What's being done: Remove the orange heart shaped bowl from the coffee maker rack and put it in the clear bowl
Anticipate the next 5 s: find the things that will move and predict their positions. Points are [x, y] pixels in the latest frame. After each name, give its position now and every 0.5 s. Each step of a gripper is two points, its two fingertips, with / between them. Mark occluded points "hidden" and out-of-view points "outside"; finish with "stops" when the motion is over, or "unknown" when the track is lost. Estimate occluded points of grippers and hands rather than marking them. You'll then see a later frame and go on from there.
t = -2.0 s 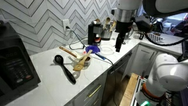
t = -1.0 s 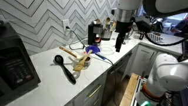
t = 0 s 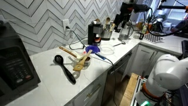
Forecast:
gripper: [122, 28]/[115, 30] [121, 27]/[115, 28] [121, 20]/[113, 19] [125, 20]/[118, 18] [125, 21]/[118, 18] [129, 27]/[121, 25] [131, 35]/[123, 33] [131, 36]/[124, 34] [123, 41]/[117, 37] [118, 44]/[112, 40] [114, 43]/[109, 39]

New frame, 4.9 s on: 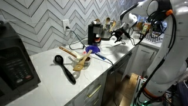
orange heart-shaped bowl: [98, 39] [98, 39] [98, 39] [98, 39] [98, 39] [98, 39] [98, 39] [98, 39] [100, 38] [106, 39] [112, 45]
gripper: [115, 43]/[110, 39] [110, 41]/[106, 36] [108, 42]/[105, 37] [105, 43]/[103, 38] [103, 42]/[100, 38] [102, 41]/[100, 37] [101, 41]/[99, 39] [101, 40]/[100, 38] [104, 40]/[103, 38] [110, 40]/[109, 39] [116, 45]/[115, 43]

